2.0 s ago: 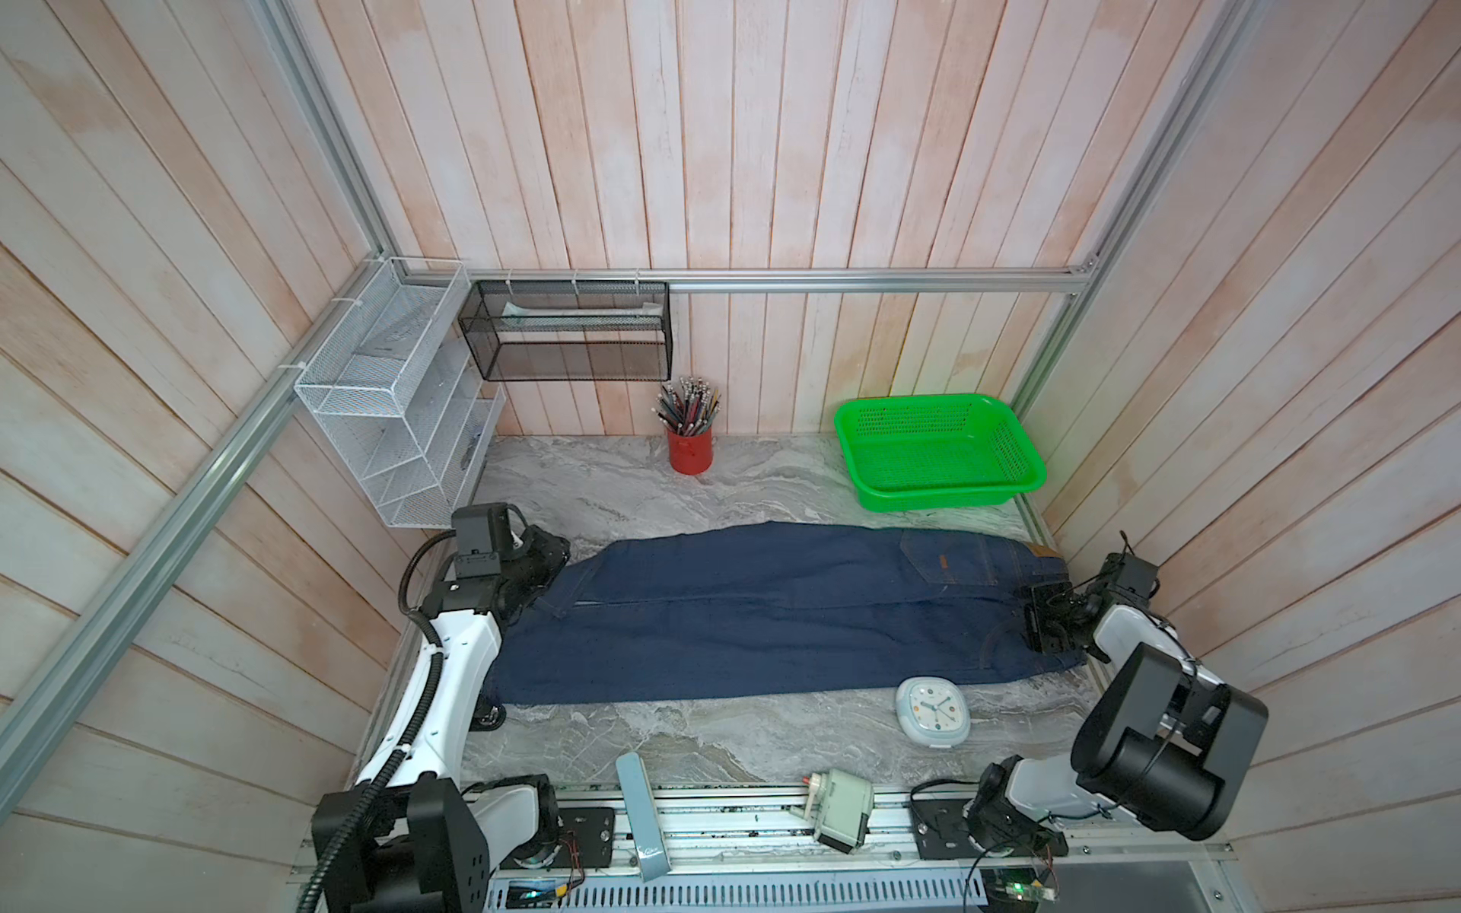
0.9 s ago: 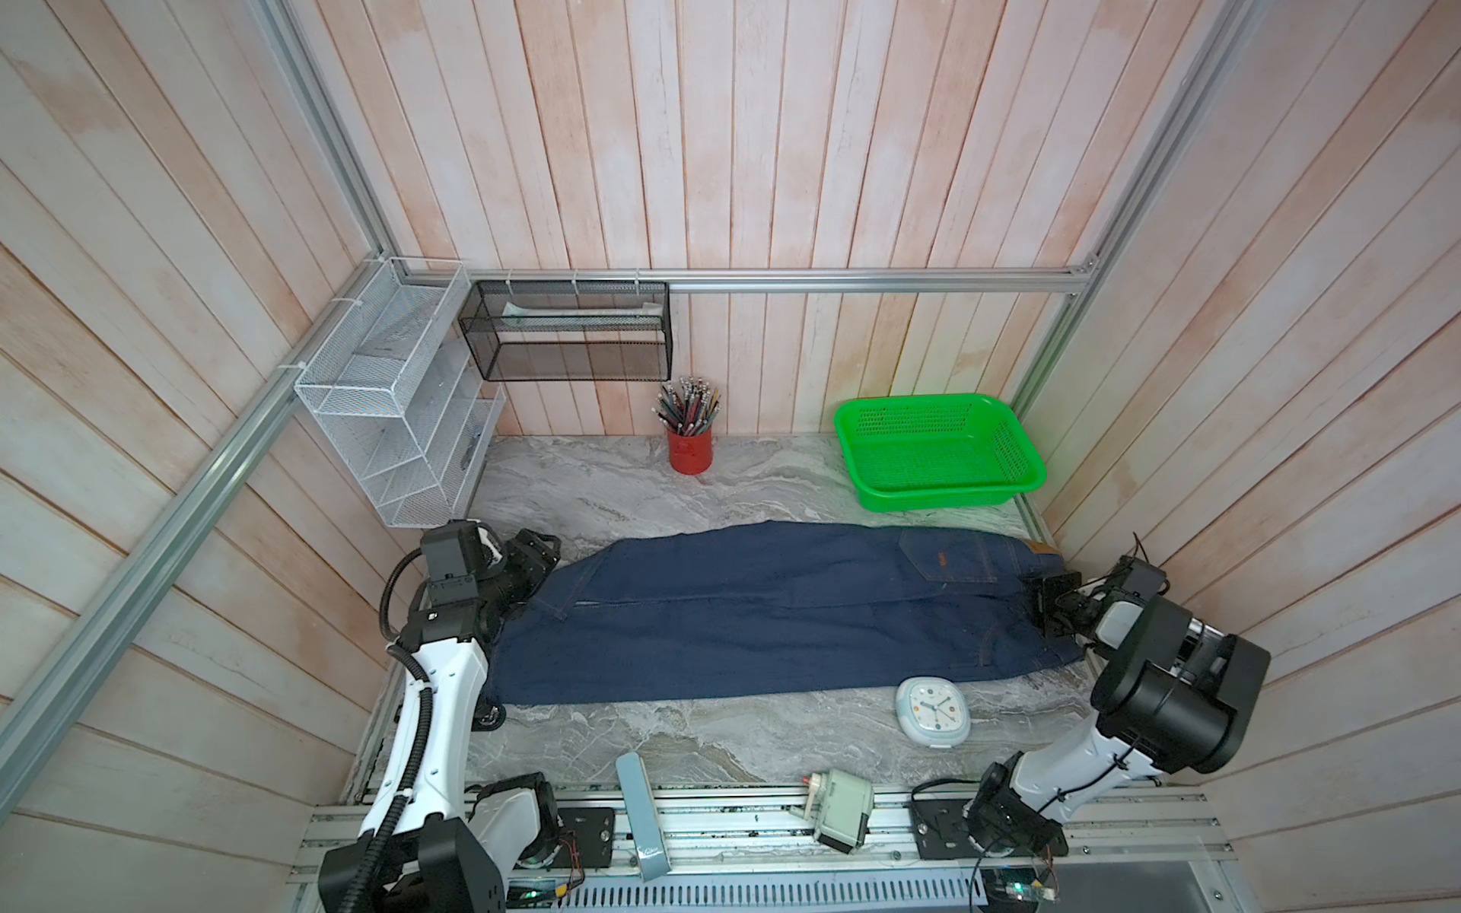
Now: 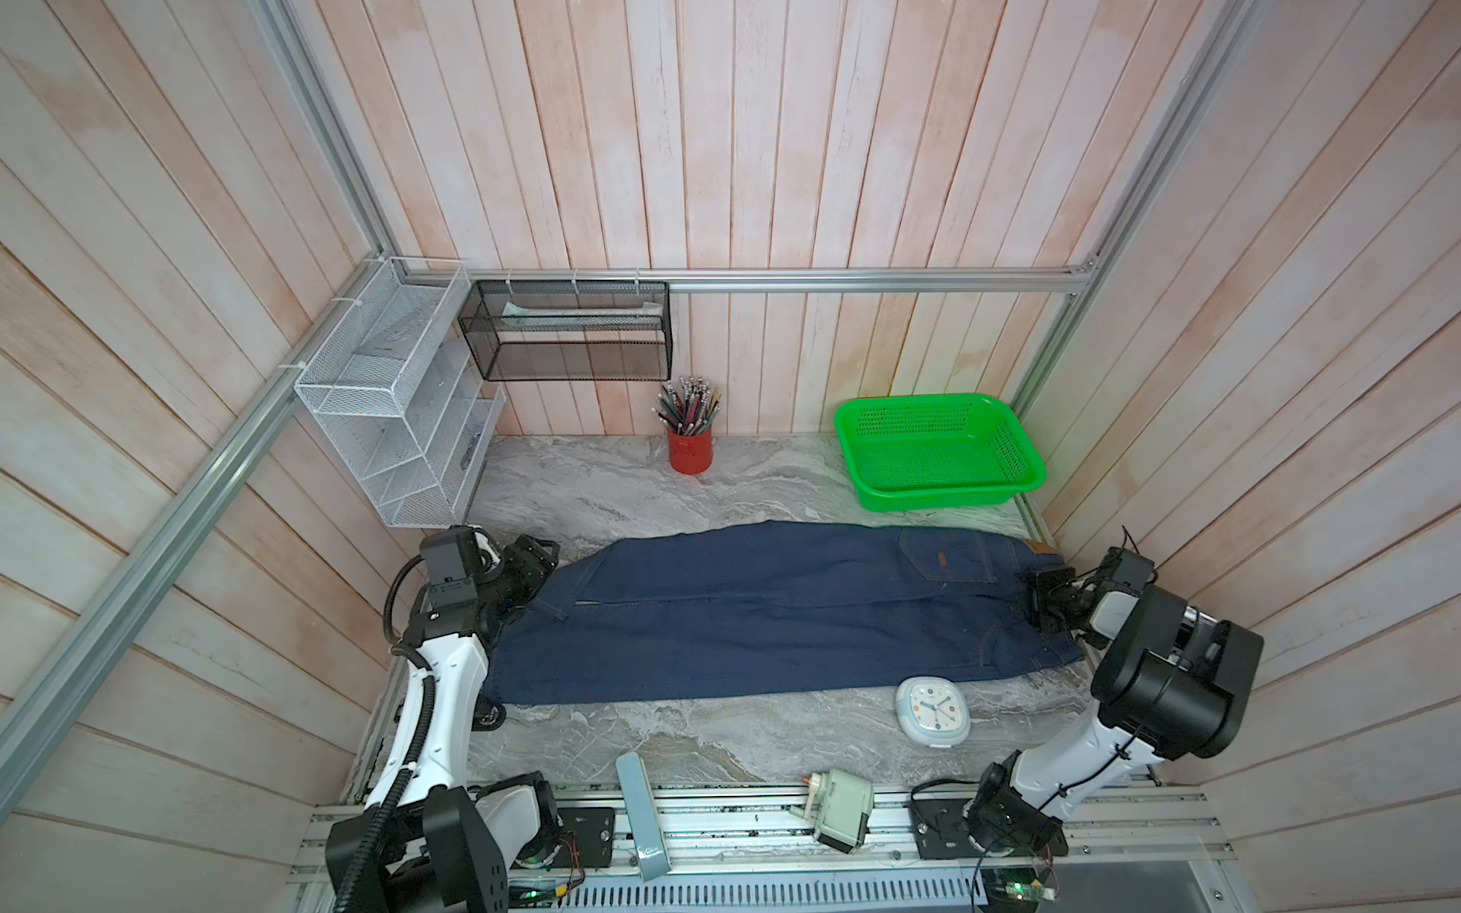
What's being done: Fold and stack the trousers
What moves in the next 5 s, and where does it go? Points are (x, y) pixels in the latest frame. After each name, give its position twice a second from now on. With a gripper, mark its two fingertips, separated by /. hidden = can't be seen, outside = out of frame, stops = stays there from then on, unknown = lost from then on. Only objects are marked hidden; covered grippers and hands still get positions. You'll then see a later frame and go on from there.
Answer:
robot's left gripper: (535, 580)/(557, 547) (534, 580)/(556, 546) (559, 627)/(576, 590) (567, 625)/(579, 596) (571, 593)/(579, 580) (557, 512)/(557, 512) (567, 503)/(570, 495) (549, 519)/(566, 491) (553, 565)/(570, 535) (560, 540)/(564, 532) (542, 513)/(542, 513)
robot's right gripper: (1017, 576)/(1019, 598) (1018, 569)/(1018, 569) (1056, 539)/(1056, 539) (1046, 556)/(1046, 556) (1045, 554)/(1045, 554) (1044, 555)/(1044, 555) (1041, 553)/(1041, 553) stops

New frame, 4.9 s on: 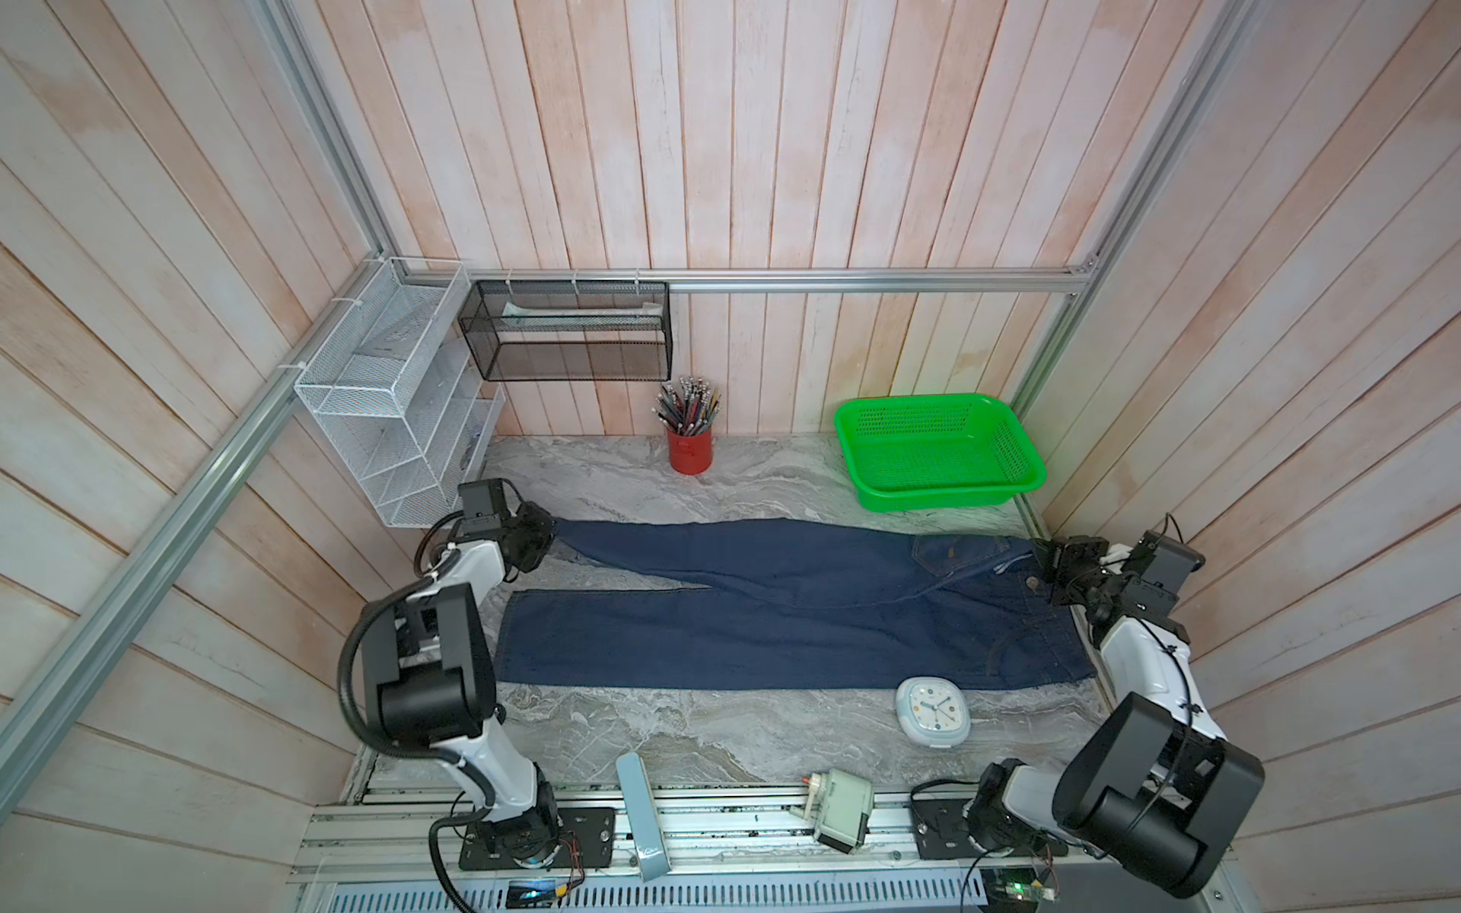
robot's left gripper: (555, 528)/(555, 528) (508, 564)/(508, 563) (501, 586)/(501, 586) (522, 536)/(522, 536) (538, 532)/(538, 532) (550, 561)/(552, 551) (550, 586)/(551, 579) (532, 538)/(535, 518) (536, 541)/(549, 515) (533, 566)/(557, 545) (496, 555)/(523, 528)
robot's right gripper: (1034, 541)/(1034, 541) (1043, 566)/(1043, 566) (1036, 589)/(1036, 589) (1028, 499)/(1028, 499) (986, 455)/(986, 456) (984, 443)/(979, 455) (980, 446)/(980, 446) (972, 454)/(968, 466) (968, 411)/(975, 427) (767, 510)/(777, 500) (641, 564)/(642, 539)

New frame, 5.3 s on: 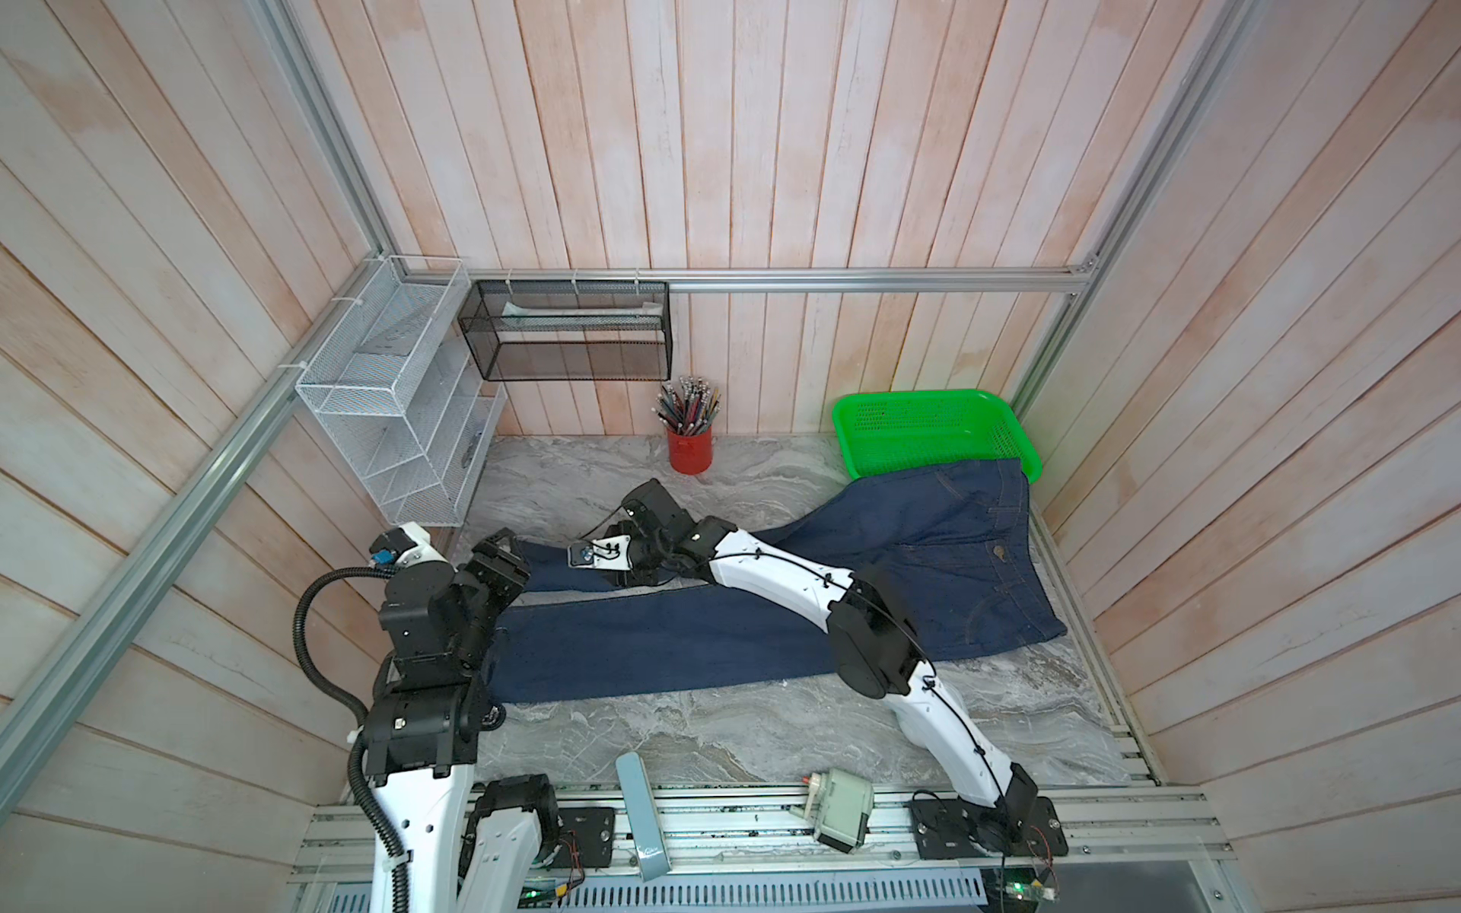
robot's left gripper: (483, 562)/(511, 533) (483, 569)/(511, 538) (482, 569)/(510, 538) (479, 571)/(508, 540) (481, 587)/(515, 553) (520, 605)/(553, 574) (555, 604)/(589, 578) (561, 601)/(597, 574) (534, 595)/(571, 563) (513, 597)/(551, 562) (510, 599)/(548, 564)
robot's right gripper: (601, 576)/(599, 547) (580, 598)/(577, 561) (579, 591)/(577, 562) (578, 586)/(578, 586) (591, 585)/(591, 584) (648, 601)/(649, 596) (632, 548)/(640, 530) (645, 515)/(661, 492) (593, 589)/(603, 551) (602, 575)/(616, 538) (614, 581)/(621, 565)

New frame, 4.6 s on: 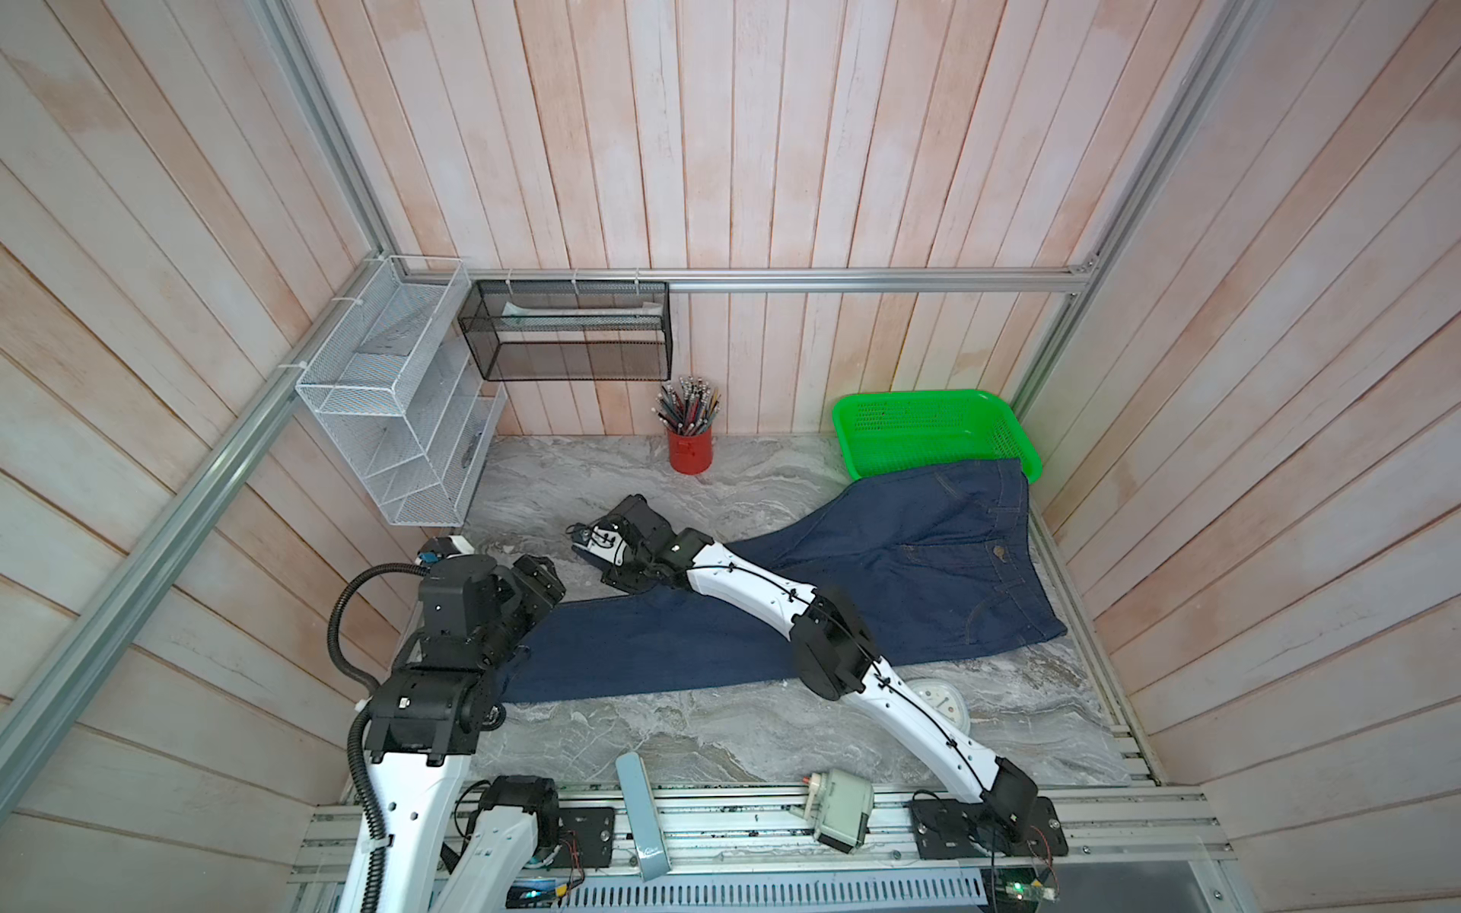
robot's left gripper: (512, 598)/(550, 563) (509, 599)/(547, 564) (518, 596)/(557, 564) (565, 618)/(596, 592) (595, 614)/(627, 601) (617, 580)/(655, 602) (644, 597)/(674, 629) (665, 617)/(672, 626) (650, 589)/(651, 590) (660, 573)/(661, 574) (581, 517)/(583, 516)
robot's right gripper: (602, 575)/(615, 540) (617, 579)/(619, 575) (622, 600)/(622, 600) (653, 618)/(653, 618) (667, 618)/(667, 618) (696, 626)/(696, 625) (700, 622)/(700, 622) (704, 621)/(704, 621) (727, 599)/(735, 572) (804, 519)/(828, 509) (838, 528)/(862, 531)

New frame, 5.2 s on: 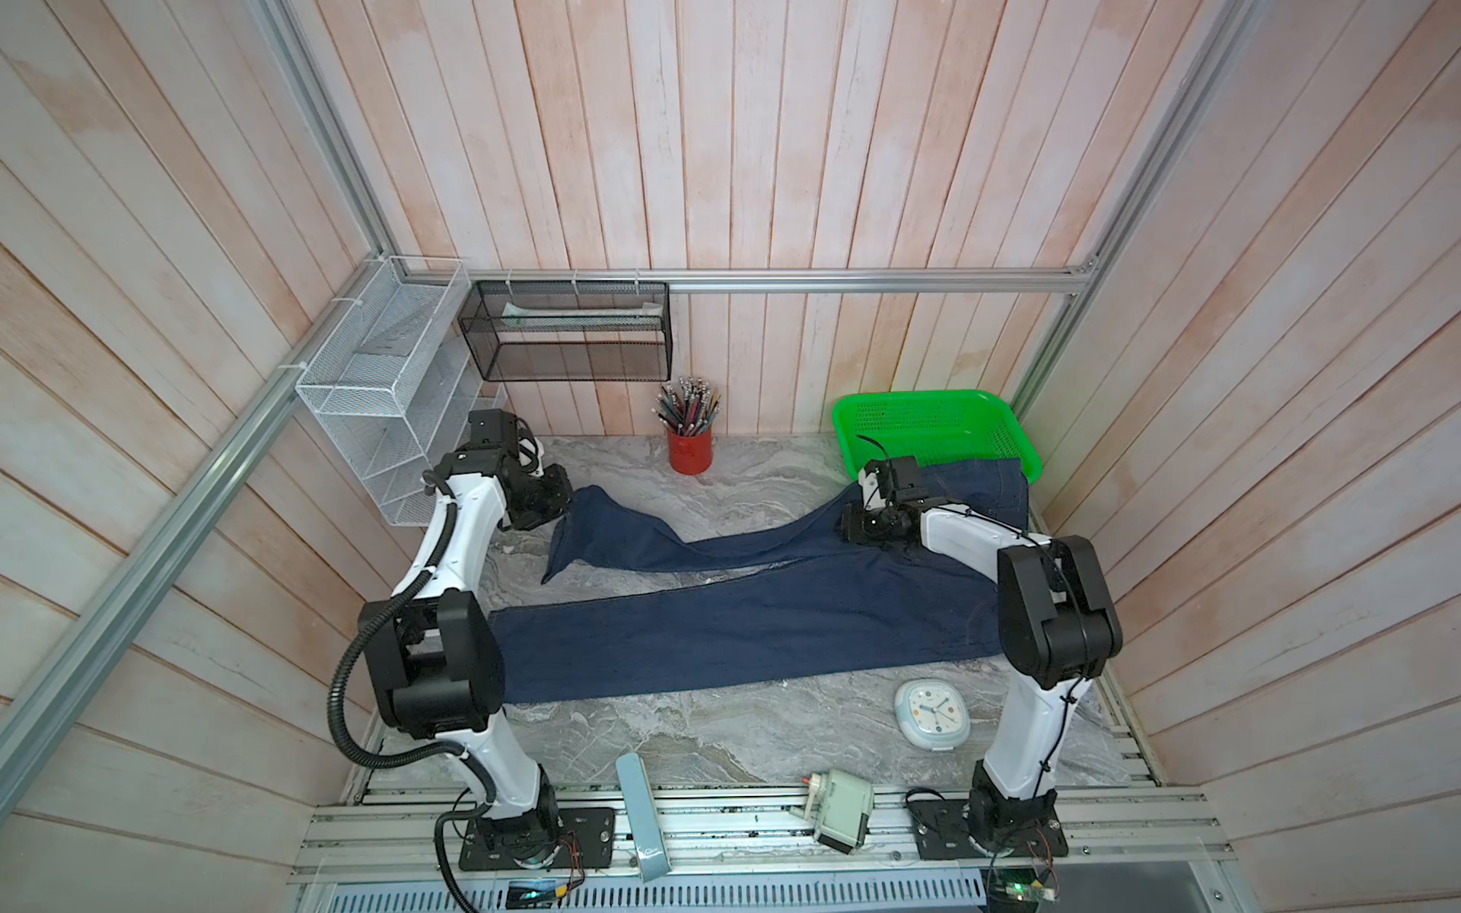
robot's left gripper: (572, 505)/(573, 505) (553, 471)/(554, 471) (534, 476)/(534, 475) (537, 506)/(538, 505) (537, 471)/(538, 471) (540, 475)/(541, 474) (541, 473)/(542, 472) (540, 473)/(545, 470) (540, 472)/(560, 461) (594, 545)/(616, 535) (598, 578)/(618, 566)
robot's right gripper: (836, 527)/(859, 530) (848, 527)/(871, 531) (846, 527)/(872, 531) (822, 482)/(846, 485) (805, 473)/(828, 476) (784, 513)/(802, 512) (783, 517)/(795, 517) (788, 483)/(800, 484) (794, 491)/(812, 492) (888, 564)/(905, 572) (964, 586)/(980, 602)

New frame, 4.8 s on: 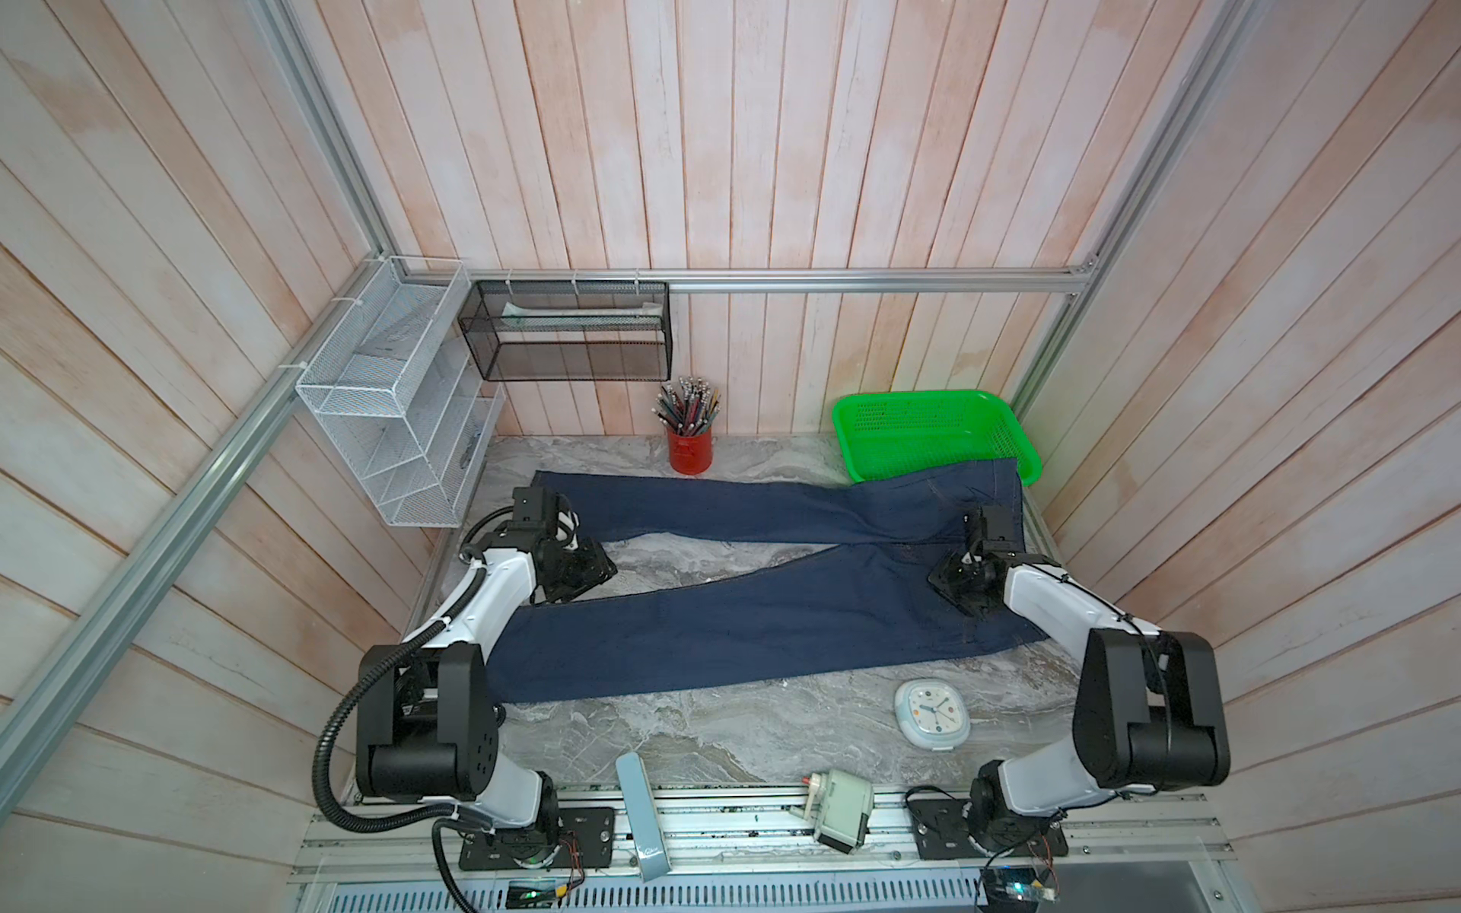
dark blue jeans: (792, 577) (794, 581) (804, 599) stops
small white clock: (931, 712) (932, 716) (933, 735) stops
robot's left gripper: (595, 582)/(616, 570) (595, 579)/(615, 566) (570, 567)/(590, 552) (578, 547)/(599, 533) (595, 510)/(614, 498) (599, 498)/(612, 491) (566, 487)/(580, 480) (561, 498)/(582, 488) (549, 473)/(574, 461) (571, 513)/(591, 502) (545, 478)/(574, 466)
robot's right gripper: (936, 582)/(953, 595) (992, 621)/(1007, 640) (1037, 666)/(1049, 689) (995, 586)/(1012, 606) (977, 607)/(993, 624) (977, 606)/(993, 622) (979, 604)/(996, 620) (955, 596)/(977, 613) (949, 575)/(972, 592) (936, 560)/(958, 575) (927, 548)/(949, 562)

